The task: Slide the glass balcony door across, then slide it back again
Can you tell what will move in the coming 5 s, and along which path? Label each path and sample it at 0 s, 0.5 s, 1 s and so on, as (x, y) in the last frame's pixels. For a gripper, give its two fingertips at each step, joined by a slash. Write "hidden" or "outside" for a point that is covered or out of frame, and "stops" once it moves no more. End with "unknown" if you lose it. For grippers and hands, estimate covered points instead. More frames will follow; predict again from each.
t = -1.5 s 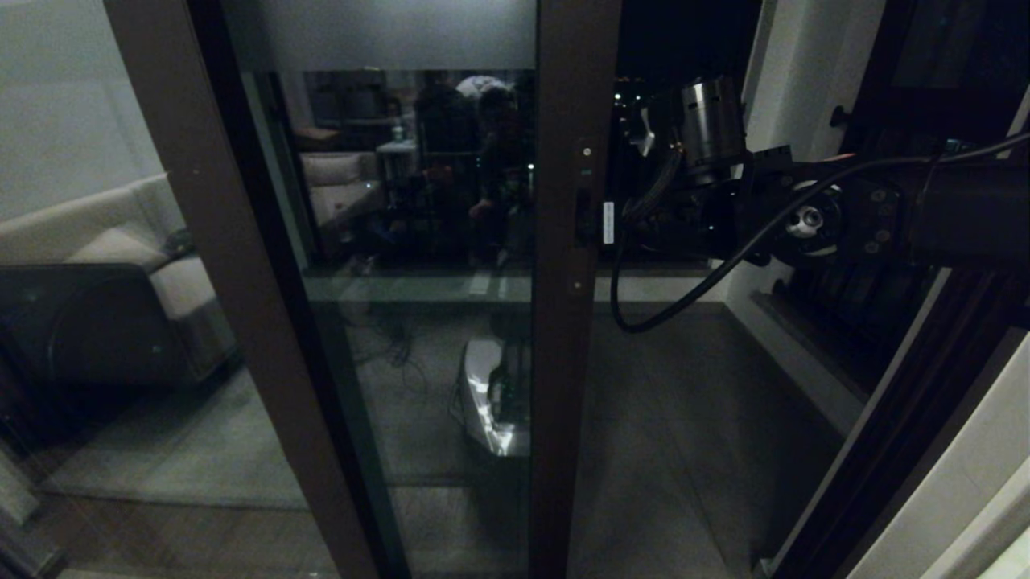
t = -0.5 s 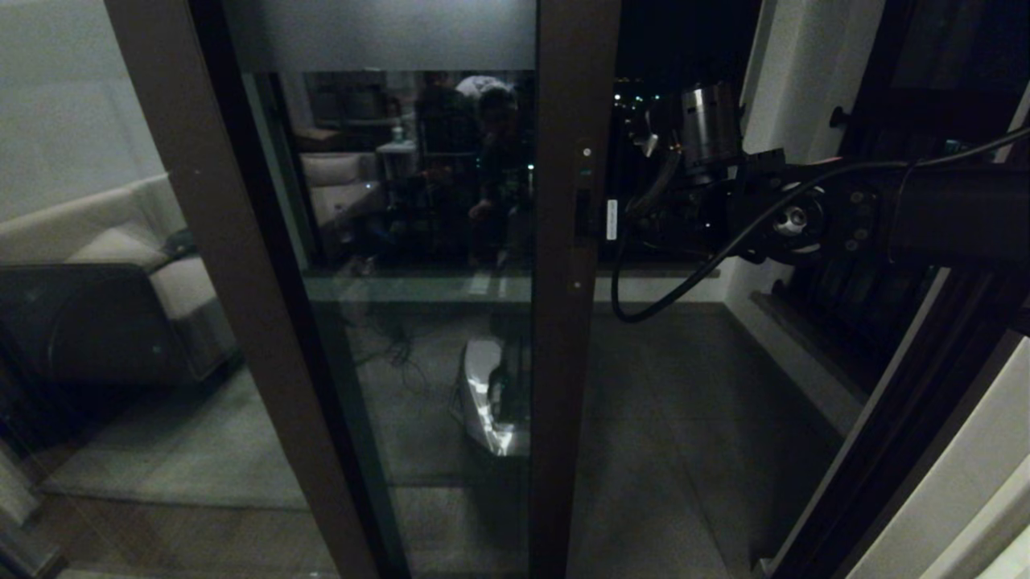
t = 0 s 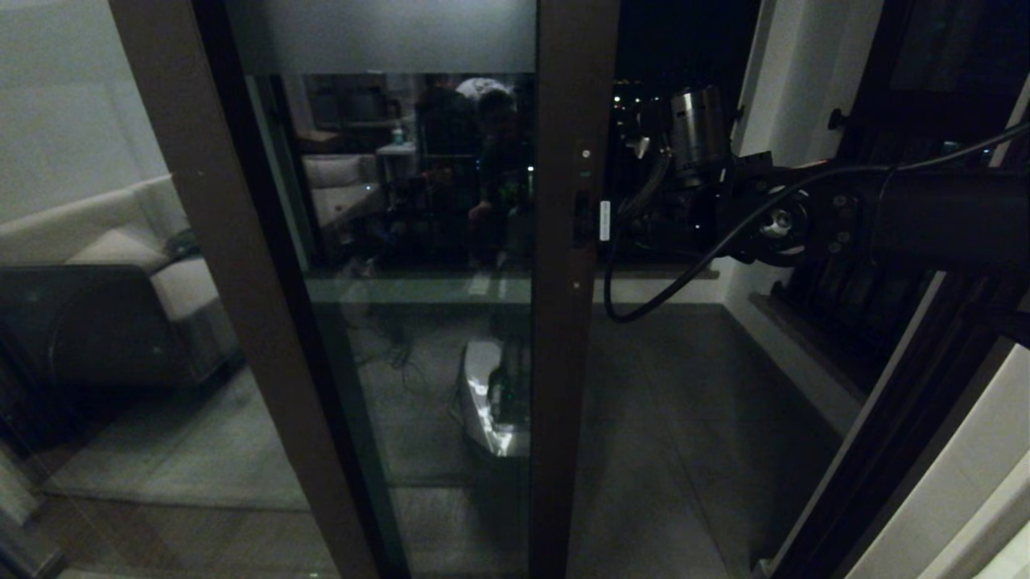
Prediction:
sliding glass balcony door: (344, 277) (346, 277) (348, 277) (352, 277) (362, 277) (375, 277) (392, 277) (414, 277) (441, 277) (460, 277) (473, 277)
robot's right gripper: (601, 208)/(603, 208) (616, 208)/(618, 208) (626, 215)/(628, 215) (634, 215)/(636, 215) (648, 215)/(650, 215) (666, 216)/(668, 216) (689, 218)/(692, 218) (718, 219)/(721, 220) (748, 220)/(751, 220) (775, 224)/(778, 224) (802, 223)/(804, 224)

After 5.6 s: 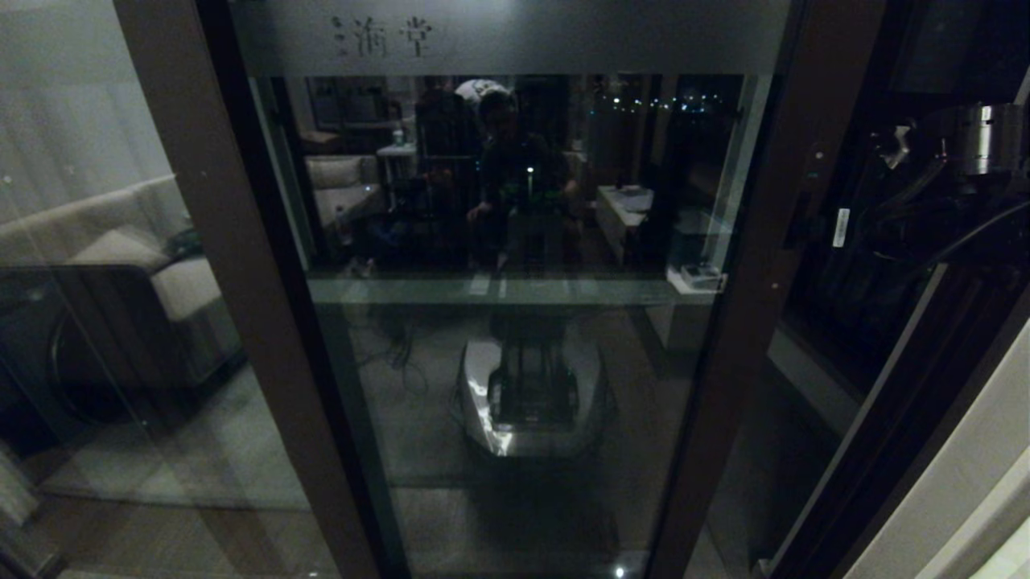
sliding glass balcony door: (496, 277) (511, 277) (526, 277) (538, 277) (549, 277) (558, 277) (563, 277) (569, 277) (573, 277) (586, 277) (606, 277)
robot's right gripper: (827, 224)/(830, 224) (850, 230)/(853, 230) (872, 230)/(875, 230) (891, 234)/(894, 234) (917, 234)/(920, 234) (932, 232)/(936, 232) (946, 227)/(949, 227) (949, 228)/(952, 228) (947, 228)/(950, 228) (978, 222)/(982, 222) (1006, 227)/(1009, 227)

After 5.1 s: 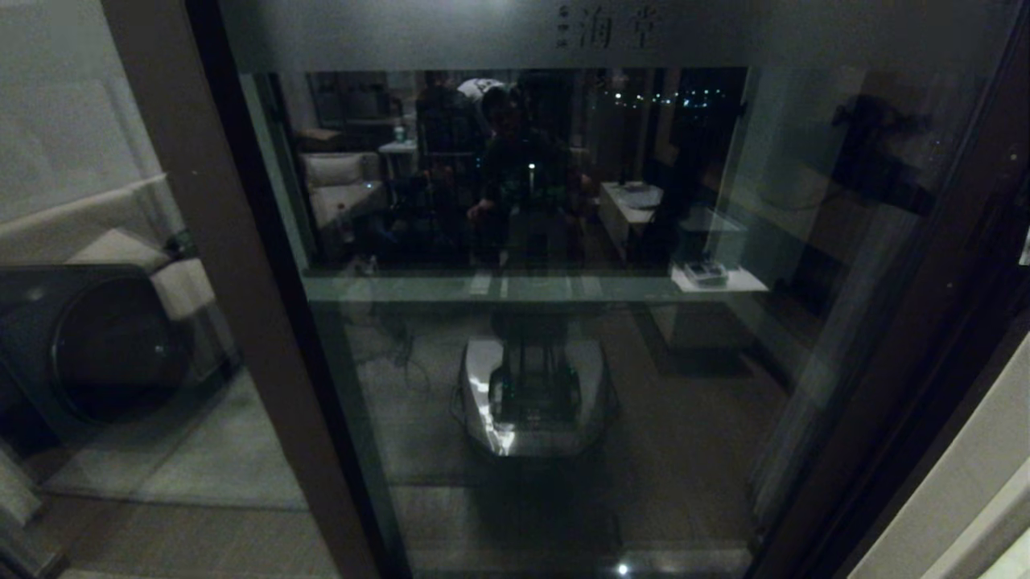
robot's right gripper: (1010, 231)/(1013, 231) outside outside (1024, 182)/(1028, 182) (944, 216)/(947, 217) (938, 218)/(941, 218) (942, 206)/(945, 206) (933, 213)/(936, 213) stops

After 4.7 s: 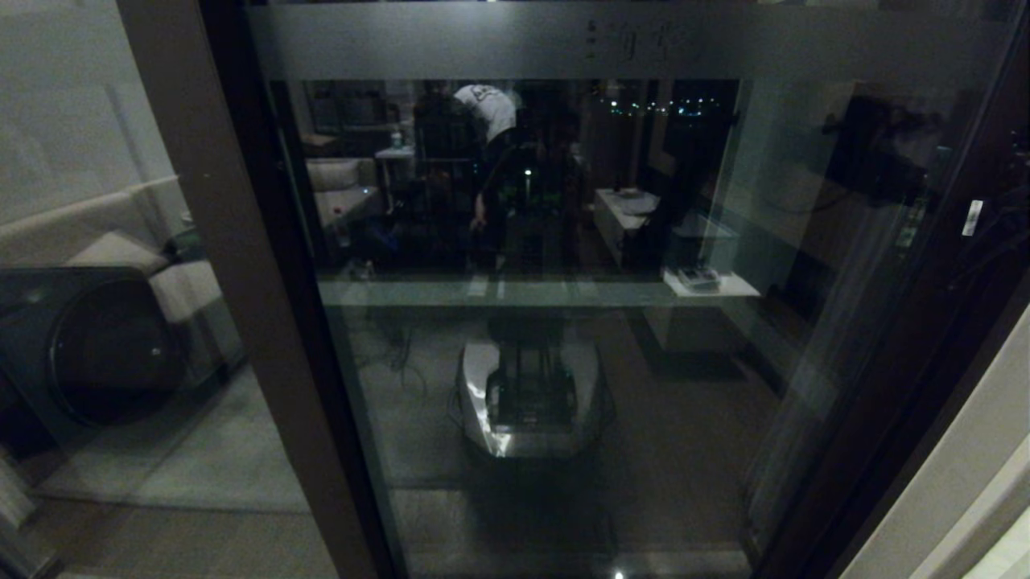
robot's right gripper: (938, 217)/(941, 217) (941, 216)/(944, 217) (999, 188)/(1003, 188) outside outside outside outside (984, 159)/(988, 159) (1023, 162)/(1026, 162) (1012, 176)/(1015, 177) (974, 193)/(977, 193)

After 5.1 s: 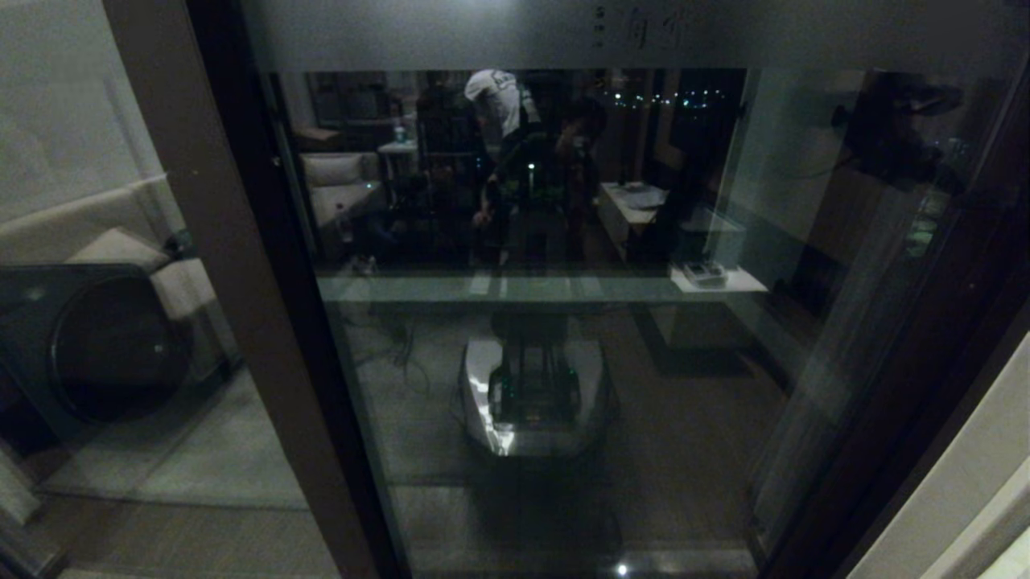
robot's right gripper: (967, 194)/(970, 195) (959, 201)/(961, 202) (952, 204)/(954, 204) (939, 210)/(941, 210) (923, 205)/(925, 205) (910, 210)/(912, 210) (906, 213)/(908, 214) (895, 217)/(897, 217) (889, 217)/(891, 217) (878, 220)/(880, 221) (873, 223)/(875, 223)

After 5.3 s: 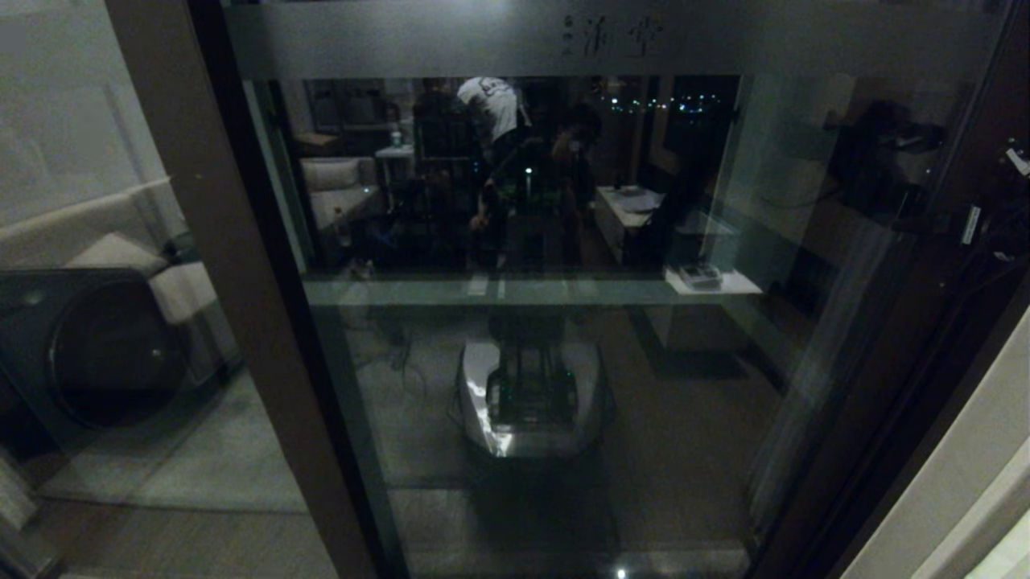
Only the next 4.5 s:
sliding glass balcony door: (613, 277) (608, 277) (603, 277) (600, 277) (600, 277) (600, 277) (600, 277) (599, 277) (597, 277) (588, 277)
robot's right gripper: (872, 222)/(874, 222) (863, 224)/(865, 224) (858, 226)/(860, 226) (866, 221)/(868, 222) (877, 211)/(879, 212) (879, 208)/(881, 208) (868, 211)/(871, 212) (857, 215)/(859, 215) (854, 215)/(856, 215) (845, 219)/(847, 220)

